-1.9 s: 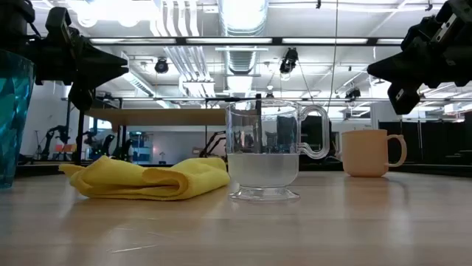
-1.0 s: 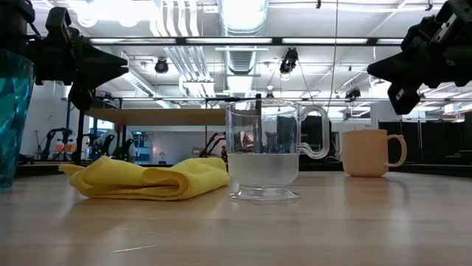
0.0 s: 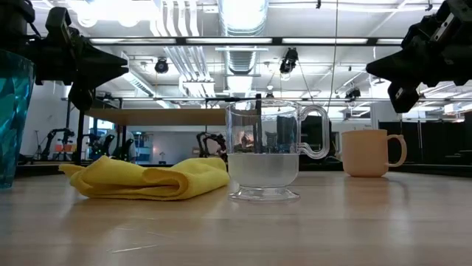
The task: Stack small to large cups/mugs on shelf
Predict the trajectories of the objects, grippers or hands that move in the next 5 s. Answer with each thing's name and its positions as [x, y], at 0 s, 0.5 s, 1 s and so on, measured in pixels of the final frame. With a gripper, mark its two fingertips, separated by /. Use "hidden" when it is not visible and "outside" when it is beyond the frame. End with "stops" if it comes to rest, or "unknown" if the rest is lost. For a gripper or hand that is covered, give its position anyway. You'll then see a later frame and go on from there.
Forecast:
blue textured tumbler: [7, 118] [7, 118] [7, 118] [7, 118] [7, 118] [11, 106] [17, 87] [23, 67] [119, 47] [202, 57] [218, 71]
robot's left gripper: [127, 75]/[126, 70] [127, 75]/[126, 70] [123, 40]/[121, 33] [84, 16]/[81, 10] [57, 34]/[56, 28] [22, 49]/[17, 43] [14, 74]/[7, 69] [18, 65]/[18, 64] [142, 10]/[142, 10] [199, 43]/[199, 43] [204, 55]/[204, 55]
robot's right gripper: [367, 69]/[366, 70] [365, 72]/[365, 72] [365, 29]/[365, 29] outside [293, 3]/[293, 3] [267, 26]/[267, 26] [262, 24]/[262, 24] [262, 23]/[262, 23] [260, 28]/[260, 28] [265, 41]/[265, 41] [249, 66]/[249, 66]

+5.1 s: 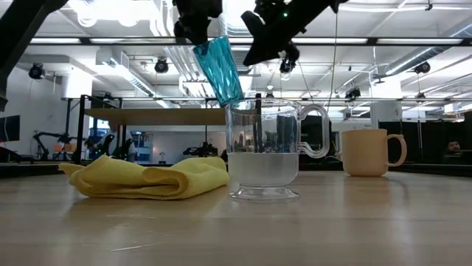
peach mug: [368, 153] [368, 153] [368, 153] [368, 153] [368, 153] [368, 153] [369, 153] [369, 152] [314, 78] [233, 1] [189, 15]
robot's left gripper: [204, 54]/[204, 54] [207, 53]/[207, 53] [211, 56]/[211, 56] [220, 60]/[222, 59] [224, 56]/[226, 55] [214, 1]/outside outside outside outside outside [149, 5]/[151, 3]
robot's right gripper: [243, 64]/[243, 64] [240, 74]/[240, 74] [233, 90]/[233, 90] [236, 87]/[236, 87] [256, 91]/[256, 91] [320, 48]/[321, 48] [349, 89]/[350, 91] [365, 143]/[367, 142] [314, 80]/[314, 80] outside outside

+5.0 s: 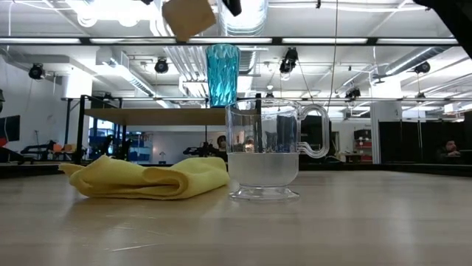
blue textured tumbler: [223, 75] [223, 75] [226, 83] [229, 91] [228, 93] stops
peach mug: [189, 15] [169, 37] [161, 20] [153, 3] [168, 8] [179, 15] [184, 24] [187, 36] [179, 50] [172, 67] [176, 78]
robot's left gripper: [149, 5]/[151, 3] [142, 25]/[145, 23] [139, 52]/[142, 52] [134, 32]/[137, 32] [135, 31]/[138, 29] [135, 45]/[138, 45] [135, 41]/[138, 39] [148, 34]/[152, 32] [155, 35]/[159, 32] [159, 42]/[163, 40] [156, 53]/[160, 52]
robot's right gripper: outside [169, 19]/[169, 19] [164, 34]/[164, 34] outside outside outside outside [184, 13]/[184, 13] [176, 37]/[176, 37] [168, 47]/[168, 47] [171, 60]/[171, 60]

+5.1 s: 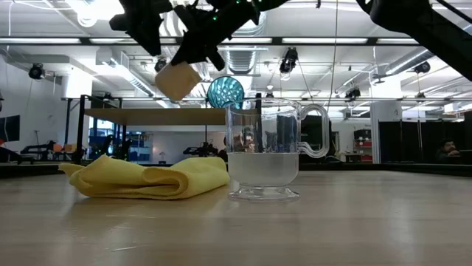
peach mug: [178, 80] [181, 80] [181, 80] [181, 83] [182, 86] [183, 89] [181, 89] [180, 88] [178, 88] [173, 87] [173, 87]
robot's left gripper: [155, 55]/[159, 54] [152, 66]/[155, 65] [153, 74]/[157, 74] [156, 79]/[160, 79] [155, 86]/[159, 86] [157, 89]/[161, 89] [159, 89]/[163, 88] [157, 87]/[161, 86] [150, 83]/[154, 83] [146, 80]/[150, 79] [130, 64]/[134, 63]
robot's right gripper: [173, 61]/[173, 61] [175, 63]/[175, 63] [174, 60]/[174, 61] [174, 60]/[175, 61] [172, 70]/[173, 71] [173, 71]/[174, 72] [173, 69]/[175, 71] [171, 67]/[173, 69] [167, 63]/[170, 65] [164, 58]/[167, 61] [160, 28]/[160, 28]

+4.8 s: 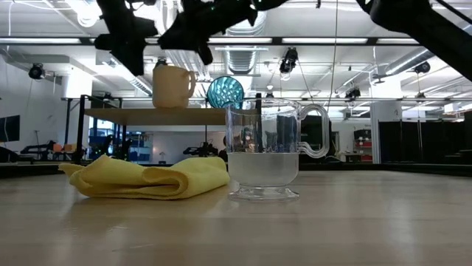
robot's left gripper: [137, 73]/[141, 73] [126, 52]/[128, 52] [128, 55]/[128, 55] [129, 57]/[129, 57] [129, 57]/[129, 57] [138, 53]/[138, 53] [179, 40]/[179, 40] [199, 61]/[199, 61] [210, 81]/[210, 81] [223, 87]/[223, 87] [228, 92]/[228, 92]
robot's right gripper: [159, 40]/[161, 43] [161, 55]/[161, 55] [164, 63]/[164, 63] [170, 66]/[170, 66] [170, 34]/[171, 34] [220, 50]/[224, 51] [221, 54]/[226, 54] [225, 67]/[230, 66] [220, 67]/[224, 64] stops

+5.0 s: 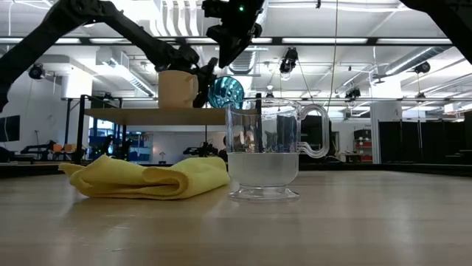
blue textured tumbler: [226, 93] [226, 93] [226, 93] [225, 92] [225, 91] [227, 92] [229, 92] [230, 87] [225, 70] [244, 62] [248, 63]
robot's left gripper: [228, 92]/[228, 92] [229, 96]/[229, 96] [222, 108]/[222, 108] [228, 107]/[228, 107] [227, 108]/[227, 108] [228, 108]/[228, 108] [228, 108]/[228, 108] [227, 110]/[227, 110] [226, 111]/[226, 111] [224, 78]/[224, 78] [195, 2]/[195, 2]
robot's right gripper: [221, 67]/[225, 64] [221, 67]/[225, 64] [221, 67]/[225, 64] [221, 67]/[225, 64] [222, 68]/[226, 65] [225, 78]/[228, 75] [227, 82]/[230, 78] [231, 81]/[233, 80] [233, 51]/[233, 51] [252, 41]/[252, 41] [259, 48]/[259, 48]

